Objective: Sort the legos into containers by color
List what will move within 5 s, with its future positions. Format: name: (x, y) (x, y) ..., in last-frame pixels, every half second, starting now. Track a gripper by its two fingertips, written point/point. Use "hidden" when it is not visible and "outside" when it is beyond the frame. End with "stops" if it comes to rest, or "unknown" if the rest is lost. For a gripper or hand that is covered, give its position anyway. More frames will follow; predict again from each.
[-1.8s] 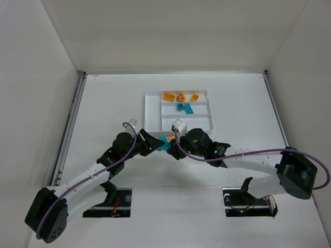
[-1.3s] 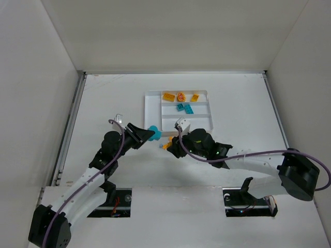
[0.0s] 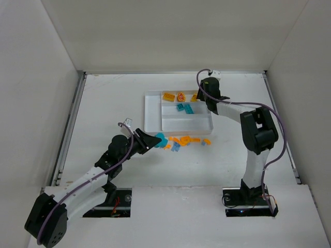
teal oval lego: (159, 140) (160, 140) (159, 130) (164, 127) (164, 126) (162, 125) (154, 122) (162, 126) (168, 119) (174, 108) (173, 109)
teal square lego: (165, 142) (165, 141) (165, 131) (170, 127) (170, 126) (173, 125) (188, 120) (194, 108) stops
robot's left gripper: (157, 141)/(160, 139) (158, 140)/(160, 138) (158, 130)/(160, 127) (164, 127)/(165, 125) (164, 126)/(165, 124) (163, 126)/(164, 123) (155, 126)/(156, 124) (160, 129)/(164, 127) (167, 117)/(172, 116) (172, 109)/(177, 108) (171, 107)/(177, 106)
robot's right gripper: (200, 93)/(205, 94) (200, 94)/(211, 97) (175, 129)/(185, 129) (174, 125)/(178, 127) (170, 125)/(171, 128) (170, 125)/(170, 127) (188, 118)/(190, 120) (194, 105)/(198, 108) (195, 106)/(207, 112) (196, 111)/(211, 115) (195, 123)/(211, 124)

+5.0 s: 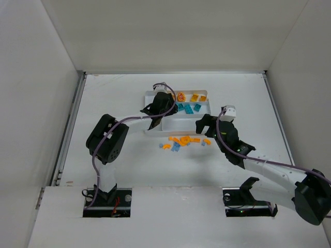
robot's left gripper: (172, 108)/(177, 107) (169, 107)/(177, 106) (165, 114)/(168, 114) (155, 141)/(161, 141) (157, 144)/(163, 144) (159, 143)/(164, 144) (159, 143)/(161, 143) (158, 138)/(160, 138) (157, 143)/(161, 143) stops
robot's right gripper: (197, 121)/(213, 123) (195, 126)/(211, 128) (197, 129)/(198, 129) (181, 148)/(184, 147) (178, 152)/(185, 151) (176, 150)/(183, 149) (175, 149)/(182, 148) (175, 148)/(178, 147) (177, 150)/(180, 149) stops

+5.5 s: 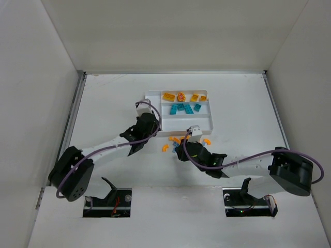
robot's left gripper: (155, 122)/(157, 121) (148, 120)/(153, 118) (146, 141)/(151, 140) (165, 153)/(171, 154) (172, 151)/(178, 152) (173, 148)/(178, 149) (172, 145)/(174, 146) (158, 131)/(161, 131) (154, 124)/(156, 123) (151, 121)/(154, 121) (149, 120)/(154, 118)
robot's right gripper: (175, 148)/(178, 148) (167, 138)/(170, 137) (153, 121)/(158, 120) (171, 124)/(173, 124) (185, 145)/(188, 145) (188, 147)/(192, 147) (182, 150)/(186, 150) (173, 145)/(179, 144) (175, 142)/(179, 142) (176, 147)/(178, 146) (168, 138)/(170, 138)

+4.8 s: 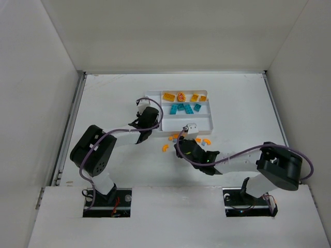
small light blue lego: (174, 141) (174, 141) (174, 141) hidden hidden hidden hidden hidden hidden hidden (159, 126)
robot's left gripper: (150, 121)/(155, 120) (145, 121)/(149, 120) (156, 140)/(160, 140) (171, 144)/(177, 144) (173, 141)/(179, 141) (173, 138)/(177, 138) (171, 139)/(175, 140) (164, 135)/(168, 135) (152, 124)/(156, 123) (152, 121)/(157, 120) (136, 124)/(141, 121)
robot's right gripper: (175, 145)/(178, 144) (159, 128)/(162, 127) (164, 122)/(168, 122) (188, 143)/(190, 143) (188, 147)/(193, 147) (187, 148)/(192, 148) (187, 143)/(192, 143) (187, 141)/(190, 141) (189, 143)/(191, 143) (182, 140)/(184, 140) (163, 130)/(165, 130)

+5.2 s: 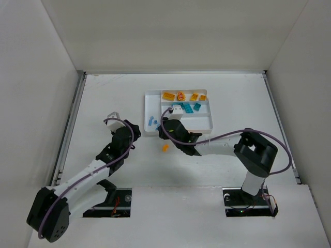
robot's left gripper: (132, 128)/(137, 125) (157, 142)/(162, 142) (196, 149)/(202, 151) (201, 146)/(208, 148) (202, 142)/(206, 143) (197, 144)/(200, 145) (157, 118)/(160, 117) (150, 121)/(156, 119) (156, 132)/(163, 131) (160, 146)/(168, 147) (158, 150)/(168, 151)
robot's right gripper: (159, 127)/(163, 127) (175, 126)/(177, 126) (212, 130)/(216, 132) (219, 134)/(223, 137) (219, 135)/(223, 137) (218, 135)/(223, 137) (216, 138)/(221, 140) (212, 137)/(218, 140) (205, 138)/(213, 141) (200, 140)/(207, 143) (196, 141)/(202, 143)

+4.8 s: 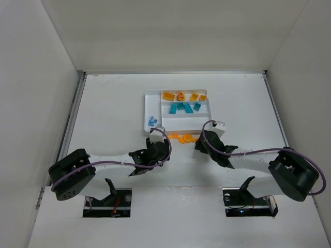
orange curved lego: hidden hidden hidden hidden hidden (160, 144) (160, 143) hidden hidden (169, 122) hidden
orange curved lego: (182, 141) (182, 141) (182, 141) (182, 141) (181, 140) (177, 142) (175, 144) stops
robot's left gripper: (159, 148)/(168, 149) (160, 149)/(169, 151) (162, 148)/(167, 149) (161, 148)/(164, 149) (158, 146)/(161, 146) (157, 146)/(160, 146) (157, 145)/(160, 145) (155, 143)/(159, 144) (159, 134)/(162, 134) (167, 122)/(170, 122) (164, 122)/(170, 122)
robot's right gripper: (196, 142)/(203, 144) (199, 142)/(205, 144) (196, 138)/(204, 141) (196, 141)/(199, 142) (187, 136)/(195, 138) (178, 140)/(184, 140) (180, 138)/(191, 138) (177, 142)/(189, 141) (178, 143)/(186, 142) (183, 136)/(191, 136) (186, 123)/(194, 124)

